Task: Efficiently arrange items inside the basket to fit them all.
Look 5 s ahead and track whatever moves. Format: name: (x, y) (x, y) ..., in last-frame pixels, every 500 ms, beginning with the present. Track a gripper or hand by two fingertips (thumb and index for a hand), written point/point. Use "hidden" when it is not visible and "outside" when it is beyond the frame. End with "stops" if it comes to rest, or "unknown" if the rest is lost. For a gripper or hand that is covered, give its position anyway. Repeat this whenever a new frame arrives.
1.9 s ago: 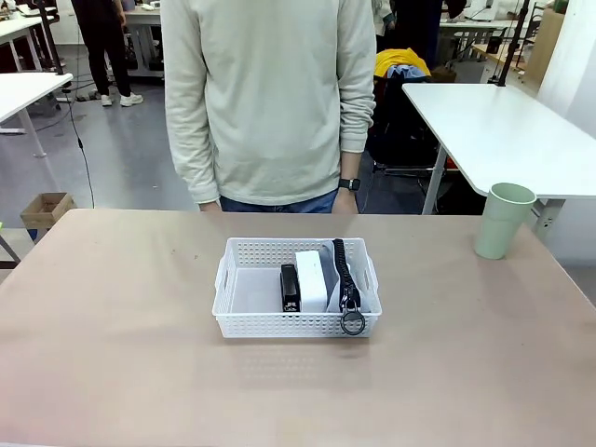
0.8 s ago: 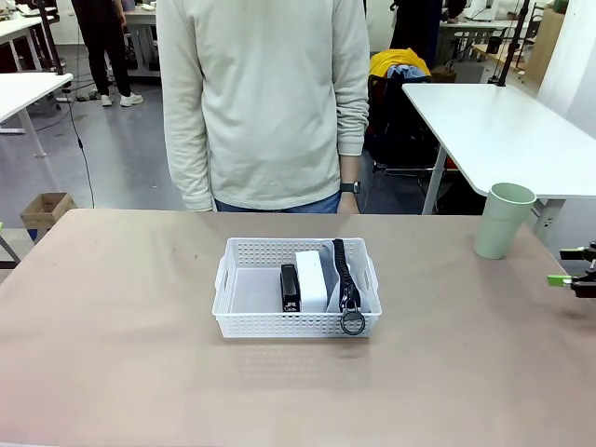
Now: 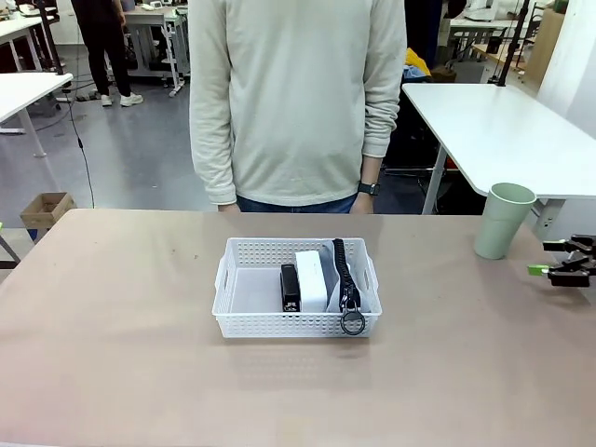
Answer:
light green plastic cup: (504, 220) (504, 220) (504, 220) (504, 220) (504, 220) (503, 219) (502, 218) (505, 219) (515, 213) (518, 224) (496, 226)
human hand on the left: (240, 234)/(234, 250) (250, 232)/(243, 248) stops
robot's right gripper: (545, 249)/(531, 270) (522, 239)/(506, 256) (512, 243)/(498, 259) (503, 239)/(489, 256) (494, 228)/(482, 242) (498, 215)/(486, 230) (492, 215)/(485, 223) (490, 218)/(489, 220) (496, 204)/(495, 216) (495, 231)/(508, 259) (479, 229)/(488, 255)

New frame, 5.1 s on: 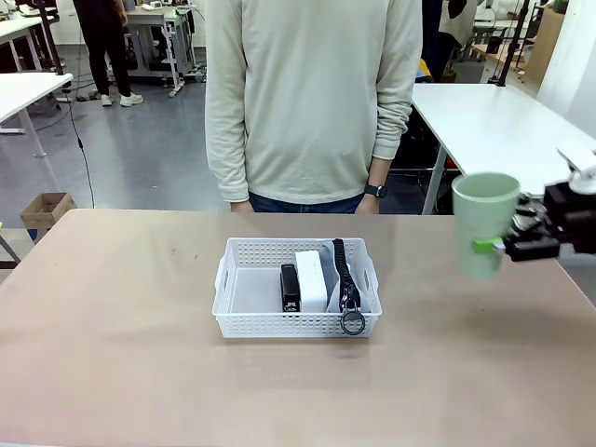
light green plastic cup: (484, 223) (385, 181) (296, 255) (305, 229) (259, 222) (286, 235) (282, 235) (288, 242) (273, 258) (256, 269) (255, 276)
robot's right gripper: (465, 220)/(474, 246) (363, 189)/(359, 197) (290, 256)/(281, 271) (302, 236)/(293, 246) (273, 239)/(232, 239) (304, 252)/(256, 246) (302, 251)/(254, 243) (311, 258)/(265, 249) (293, 270)/(252, 261) (276, 279)/(236, 271) (279, 289)/(241, 282)

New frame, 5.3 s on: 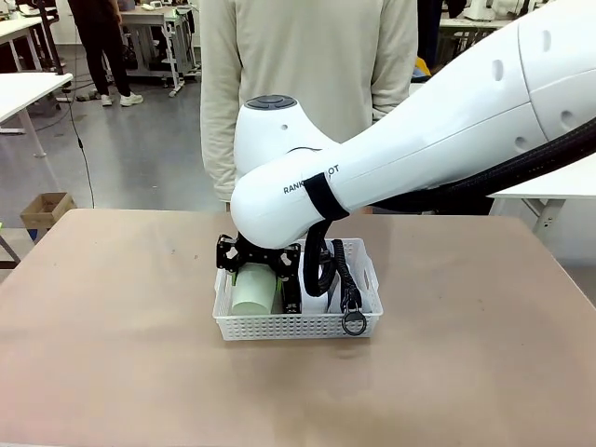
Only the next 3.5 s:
robot's right gripper: (276, 289)/(237, 283) (278, 288)/(233, 282) (278, 288)/(232, 281) (282, 264)/(235, 252) (346, 250)/(309, 220) (476, 204)/(492, 147) (507, 214)/(525, 160) (503, 209)/(522, 154)

